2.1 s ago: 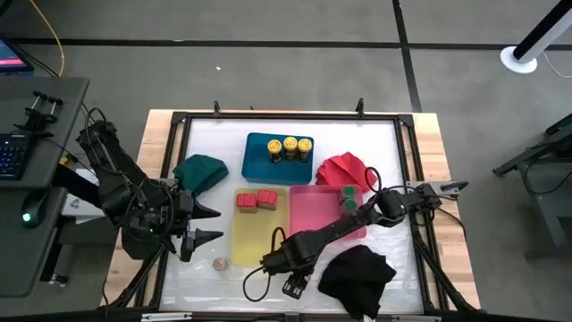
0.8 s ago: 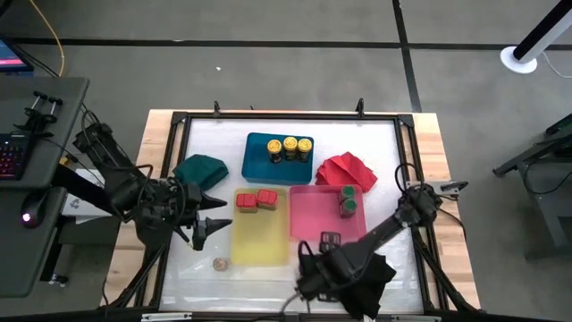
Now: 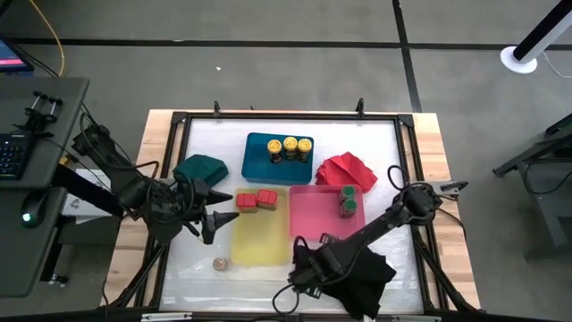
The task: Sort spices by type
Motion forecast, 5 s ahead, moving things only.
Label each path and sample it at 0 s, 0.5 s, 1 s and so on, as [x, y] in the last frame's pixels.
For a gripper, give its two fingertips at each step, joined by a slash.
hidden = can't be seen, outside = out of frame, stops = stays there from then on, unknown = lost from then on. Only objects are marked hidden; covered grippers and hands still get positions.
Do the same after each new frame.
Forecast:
small clear spice jar: hidden hidden [282, 270] [279, 269] [267, 273] [261, 276] hidden hidden hidden hidden hidden
robot's left gripper: [233, 198]/[239, 213] [239, 207]/[244, 225] [241, 206]/[246, 224] [241, 201]/[246, 219] [241, 203]/[246, 221] [244, 222]/[245, 241] [280, 283]/[280, 284] [274, 278]/[274, 278] [261, 275]/[261, 275] [243, 269]/[243, 269] [220, 263]/[220, 263]
robot's right gripper: [316, 266]/[316, 266] [307, 279]/[307, 279] [283, 277]/[283, 277] [289, 266]/[289, 266] [272, 268]/[272, 268] [282, 283]/[282, 283] [342, 257]/[342, 257] stops

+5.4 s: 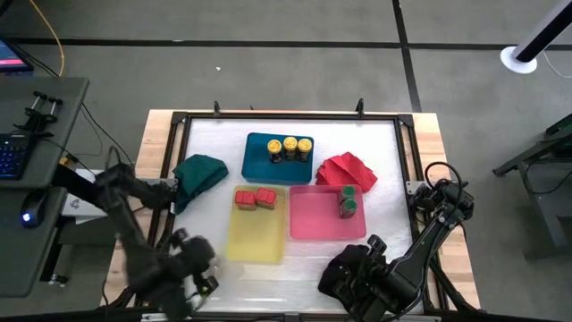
small clear spice jar: [214, 261] [213, 259] [213, 259] [213, 259] [212, 257] [212, 248] stops
small clear spice jar: [215, 272] [214, 272] [214, 272] [214, 272] [215, 268] [215, 260] [215, 260] [215, 260] hidden hidden hidden
robot's left gripper: [214, 254]/[214, 254] [224, 306]/[224, 306] [219, 283]/[219, 283] [210, 286]/[210, 286] [212, 280]/[212, 280] [203, 259]/[203, 259] [198, 259]/[198, 259] [208, 266]/[208, 266] [214, 266]/[214, 266] [213, 260]/[213, 260] [214, 262]/[214, 262]

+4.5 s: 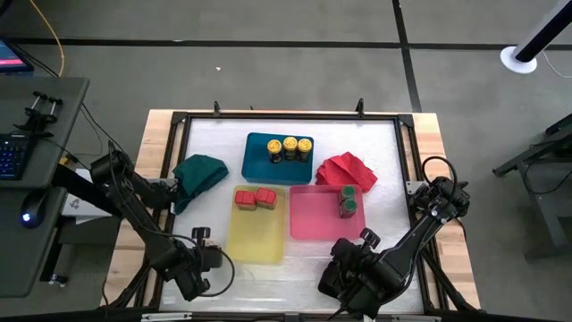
small clear spice jar: [212, 245] [212, 245] [212, 239] [211, 230] [211, 224] stops
robot's left gripper: [213, 260]/[213, 260] [214, 262]/[214, 262] [210, 256]/[210, 256] [207, 243]/[207, 243] [209, 237]/[209, 237] [208, 235]/[208, 235] [221, 213]/[221, 213] [211, 175]/[211, 175] [217, 178]/[217, 178] [224, 177]/[224, 177] [224, 177]/[224, 177]
robot's right gripper: [339, 252]/[339, 252] [339, 252]/[339, 252] [339, 252]/[339, 252] [339, 252]/[339, 252] [338, 251]/[338, 251] [338, 251]/[338, 251] [338, 248]/[338, 248] [341, 211]/[341, 211] [348, 204]/[348, 204] [366, 227]/[366, 227] [359, 197]/[359, 197]

